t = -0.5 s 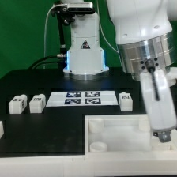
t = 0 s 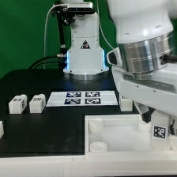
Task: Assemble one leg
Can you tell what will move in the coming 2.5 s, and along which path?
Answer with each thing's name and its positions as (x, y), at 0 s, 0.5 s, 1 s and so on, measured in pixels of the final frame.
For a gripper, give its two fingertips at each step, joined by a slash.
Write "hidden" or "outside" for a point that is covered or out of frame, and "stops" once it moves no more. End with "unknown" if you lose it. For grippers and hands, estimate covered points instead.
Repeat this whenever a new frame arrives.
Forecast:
robot gripper: (173, 134)/(147, 122) (174, 133)/(151, 123) (174, 133)/(155, 124) (174, 134)/(158, 126) (172, 136)/(159, 127) (171, 137)/(160, 129)

